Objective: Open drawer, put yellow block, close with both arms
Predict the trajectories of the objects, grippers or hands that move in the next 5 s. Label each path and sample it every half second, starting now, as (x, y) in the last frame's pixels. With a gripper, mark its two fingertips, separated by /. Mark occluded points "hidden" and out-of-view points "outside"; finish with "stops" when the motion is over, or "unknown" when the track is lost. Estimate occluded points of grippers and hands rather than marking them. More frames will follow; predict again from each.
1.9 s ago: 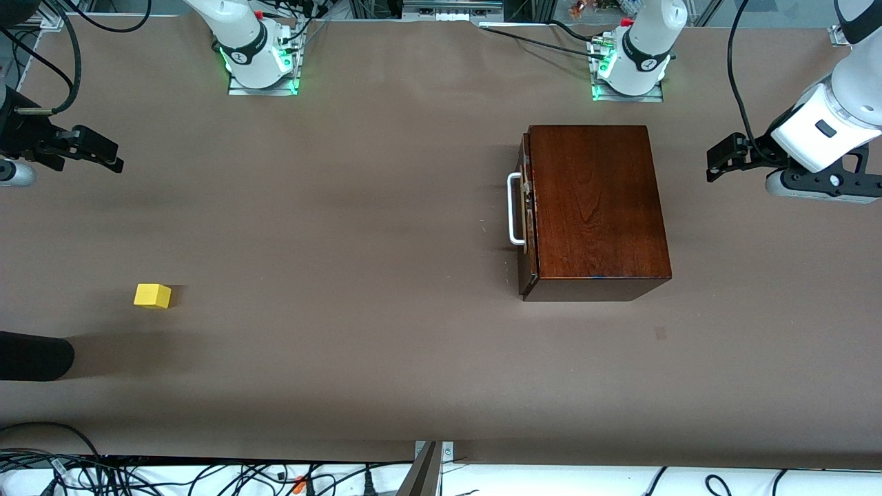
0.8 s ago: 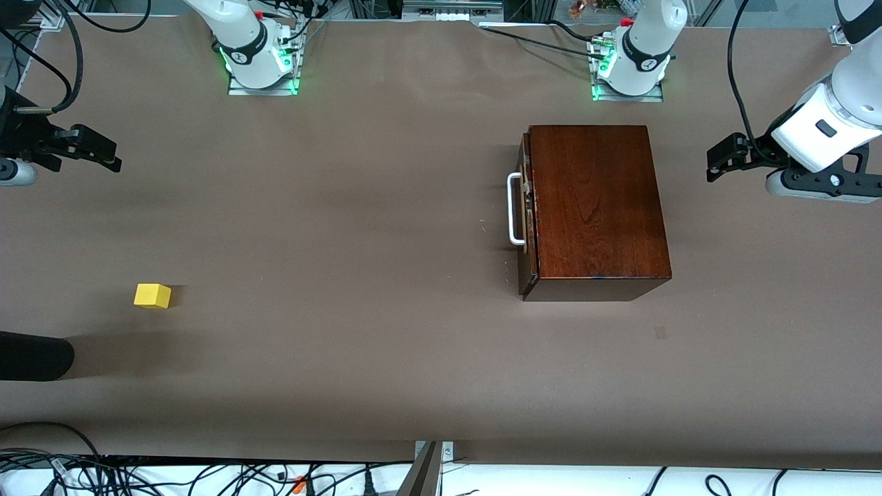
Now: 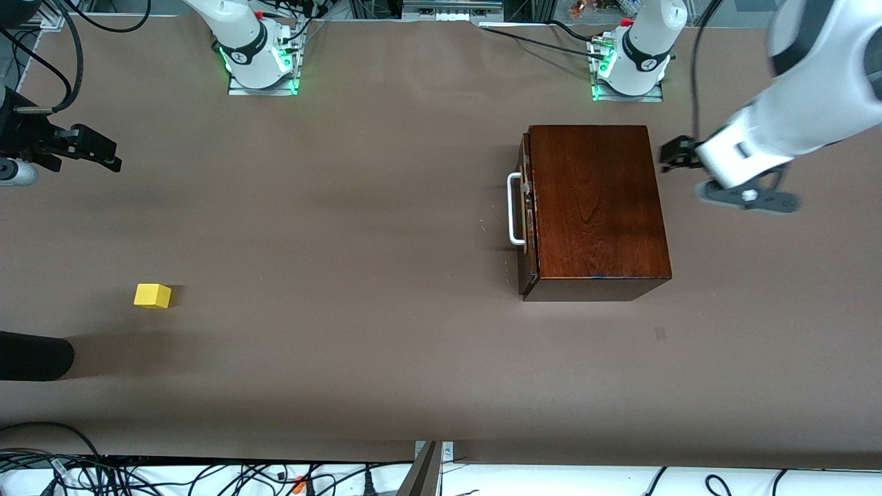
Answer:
wooden drawer with white handle: (524, 209) (524, 209) (524, 209) (524, 209) (524, 209) (524, 209) (523, 209) (520, 209) (514, 209) (508, 209) (506, 209)
robot's left gripper: (665, 167)/(717, 176) (564, 164)/(610, 176) (500, 177)/(543, 189) (474, 196)/(513, 203) (479, 202)/(517, 207) (477, 200)/(514, 205) (475, 204)/(512, 208) (466, 206)/(503, 209) (448, 206)/(486, 209) (436, 205)/(473, 209) (435, 195)/(474, 199)
robot's right gripper: (61, 166)/(116, 167) (61, 166)/(116, 167) (61, 166)/(116, 167) (61, 166)/(116, 167) (61, 166)/(116, 167) (61, 166)/(116, 167) (60, 166)/(116, 167) (56, 169)/(112, 169) (51, 176)/(107, 178) (7, 231)/(61, 235) (23, 266)/(73, 270)

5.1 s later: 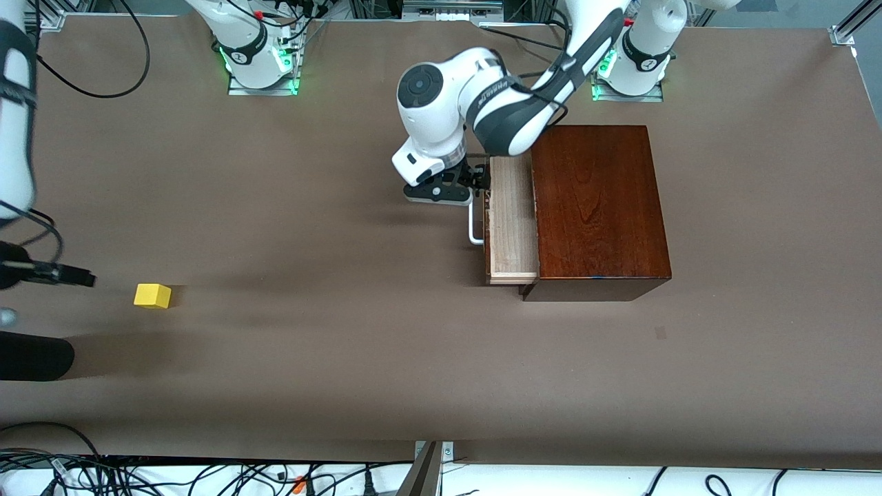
yellow block: (153, 295) (153, 295) (153, 295) (140, 298) (102, 277) (90, 192) (243, 144) (378, 124) (434, 140) (490, 157) (503, 169)
robot's left gripper: (438, 189)/(476, 192) (476, 181)/(522, 181) (577, 186)/(630, 191) (690, 181)/(745, 188) (716, 166)/(772, 170) stops
robot's right gripper: (43, 276)/(90, 280) (107, 290)/(145, 294) (127, 287)/(163, 291) (135, 293)/(156, 295) (83, 273)/(108, 275) (77, 185)/(106, 189) (237, 131)/(260, 148) (377, 114)/(388, 137) (463, 122)/(467, 146) (502, 148)/(502, 170) (508, 159)/(507, 181)

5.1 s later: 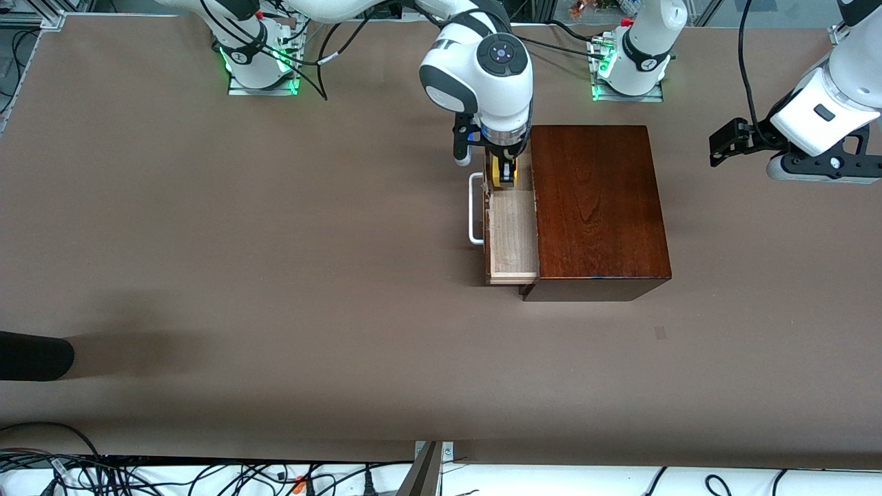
yellow block: (504, 172) (507, 175) (510, 176) (510, 176) (510, 176) (510, 176) (510, 176) (510, 176) (510, 176) (511, 176) (526, 179)
robot's left gripper: (714, 161)/(770, 164) (714, 161)/(770, 164) (714, 161)/(770, 164) (713, 160)/(769, 163) (675, 138)/(726, 147) (575, 138)/(610, 172) (485, 153)/(502, 192) (446, 170)/(449, 207) (457, 187)/(455, 221) (467, 195)/(462, 229) (489, 198)/(486, 234)
robot's right gripper: (508, 162)/(508, 183) (512, 165)/(511, 186) (509, 159)/(508, 195) (461, 139)/(463, 182) (324, 138)/(349, 182) (179, 149)/(221, 184) (94, 155)/(146, 176) (39, 171)/(99, 177) (46, 173)/(105, 176) (62, 175)/(117, 176) (63, 174)/(117, 177)

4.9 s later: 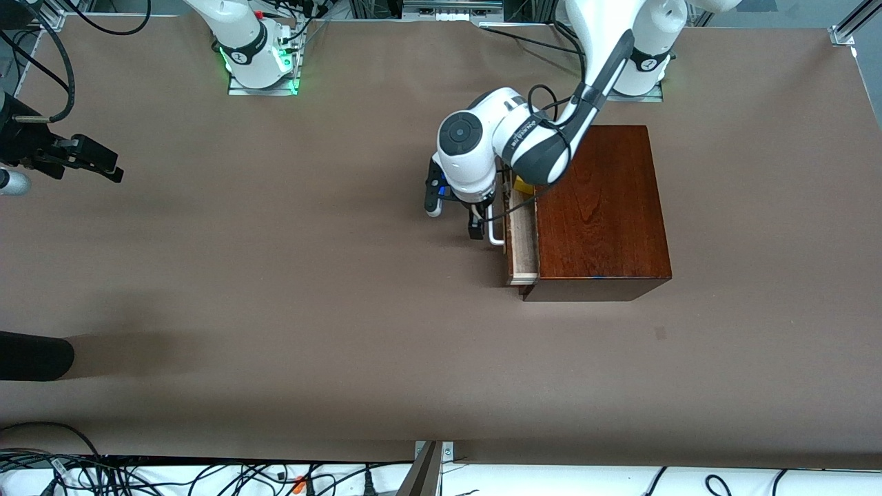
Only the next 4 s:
robot's left gripper: (484, 197)/(481, 232) (502, 201)/(500, 238) (505, 201)/(504, 238) (505, 189)/(512, 228) (532, 168)/(568, 198) (642, 180)/(696, 201) (724, 177)/(780, 184) (723, 177)/(778, 179) (721, 173)/(777, 174)

